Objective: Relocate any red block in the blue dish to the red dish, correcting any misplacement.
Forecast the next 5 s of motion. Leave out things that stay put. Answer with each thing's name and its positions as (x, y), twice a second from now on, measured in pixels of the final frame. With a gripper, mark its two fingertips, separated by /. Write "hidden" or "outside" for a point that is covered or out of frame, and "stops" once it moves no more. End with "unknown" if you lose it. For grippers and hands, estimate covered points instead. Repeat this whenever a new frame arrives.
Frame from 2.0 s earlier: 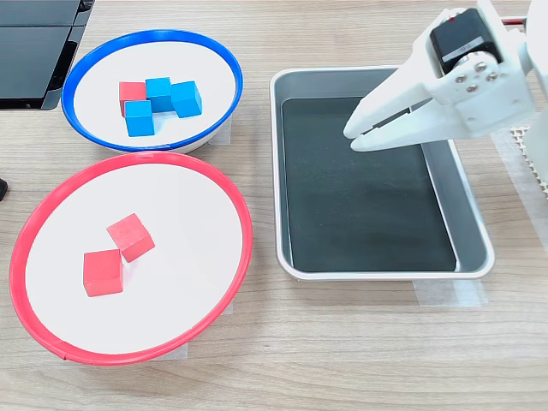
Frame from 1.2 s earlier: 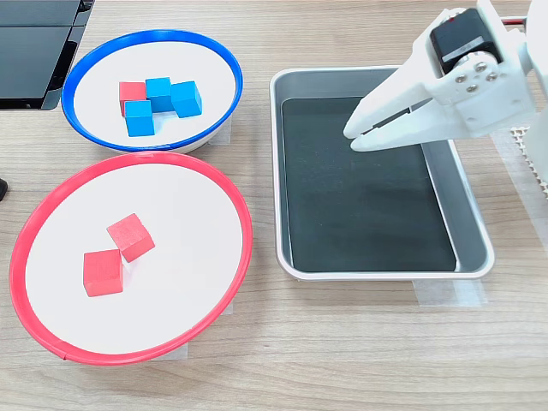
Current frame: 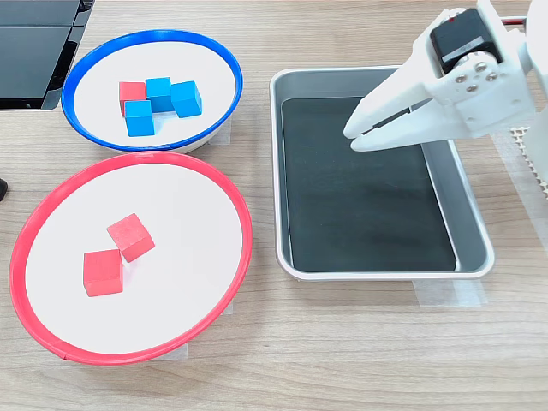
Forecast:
gripper: (357, 138)/(356, 138) (357, 138)/(356, 138) (361, 135)/(361, 135) (300, 26)/(299, 25) (192, 7)/(189, 6) (149, 28)/(135, 26) (138, 51)/(109, 50) (132, 62)/(104, 62) (138, 80)/(111, 82) (139, 86)/(114, 88) (153, 100)/(128, 102)

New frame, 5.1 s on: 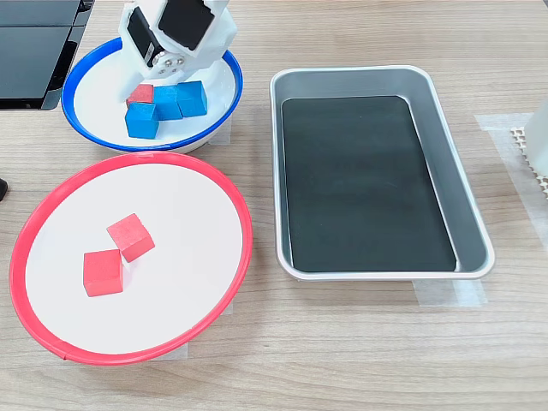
red block: (140, 99) (142, 100) (143, 99) (141, 98) (142, 98) (143, 98) (143, 98) (144, 98) (145, 98) (141, 89) (128, 80)
blue block: (142, 121) (144, 125) (144, 125) (144, 125) (142, 126) (140, 127) (140, 127) (137, 127) stops
blue block: (167, 103) (167, 109) (167, 109) (167, 109) (166, 111) (164, 116) (164, 116) (162, 118) stops
blue block: (192, 98) (195, 104) (195, 104) (195, 104) (194, 109) (192, 118) (192, 118) (190, 120) (187, 123) stops
gripper: (153, 102)/(129, 105) (155, 108)/(131, 110) (155, 103)/(132, 105) (152, 100)/(130, 96) (162, 105)/(138, 95) (151, 99)/(125, 86) (160, 103)/(134, 90) (159, 109)/(134, 97) (154, 119)/(140, 111) (146, 114)/(142, 112) (117, 71)/(116, 70)

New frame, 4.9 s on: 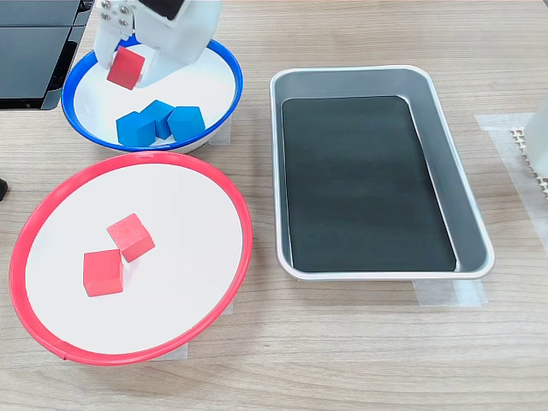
red block: (126, 68) (135, 131) (145, 195) (154, 259) (160, 271) (160, 279) stops
gripper: (124, 82)/(123, 81) (113, 113)/(112, 113) (158, 195)/(156, 196) (175, 260)/(174, 261) (188, 276)/(186, 277) (173, 276)/(154, 293) (127, 191)/(109, 197) (242, 92)/(242, 92) (329, 119)/(329, 119) (348, 144)/(348, 143) (350, 143)/(350, 143)

